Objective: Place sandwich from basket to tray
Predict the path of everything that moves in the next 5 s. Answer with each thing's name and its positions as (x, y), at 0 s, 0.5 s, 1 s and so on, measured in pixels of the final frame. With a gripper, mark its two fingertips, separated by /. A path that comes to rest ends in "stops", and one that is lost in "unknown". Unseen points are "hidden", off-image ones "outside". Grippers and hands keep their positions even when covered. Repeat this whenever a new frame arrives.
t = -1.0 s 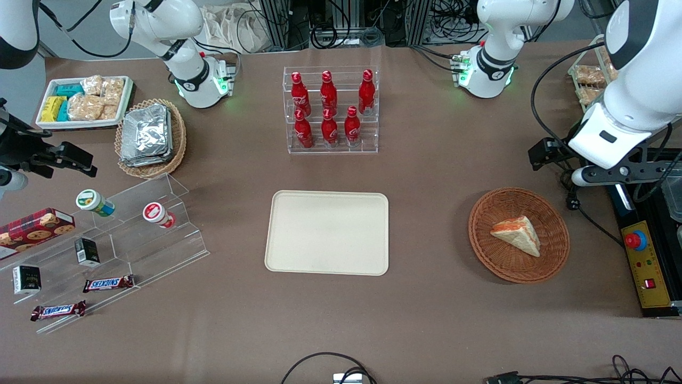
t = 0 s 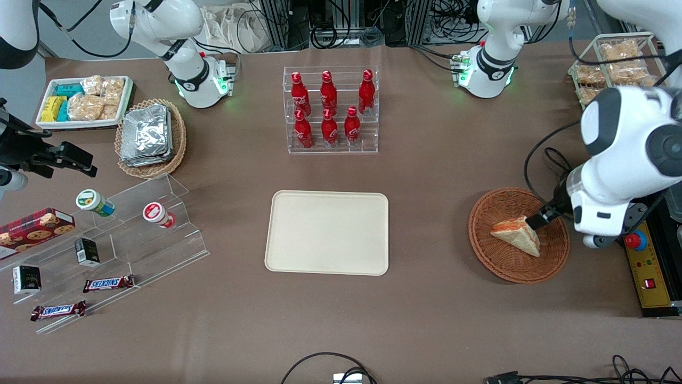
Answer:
triangular sandwich: (517, 235) (517, 235) (517, 234) (518, 232) (510, 231) (471, 231) (431, 230) (397, 232) (376, 238) stops
right gripper: (571, 230)/(582, 213) (529, 240)/(538, 222) (522, 240)/(531, 224) (523, 239)/(531, 223) (515, 237)/(524, 224) (470, 235)/(482, 228) (426, 232)/(441, 231) (389, 234)/(405, 237) (368, 242)/(384, 243) stops

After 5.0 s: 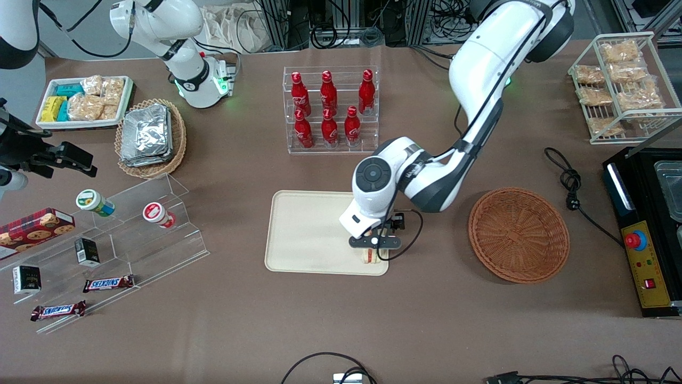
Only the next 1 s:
right gripper: (364, 245)/(383, 246) (441, 250)/(464, 247) (564, 214)/(587, 213)

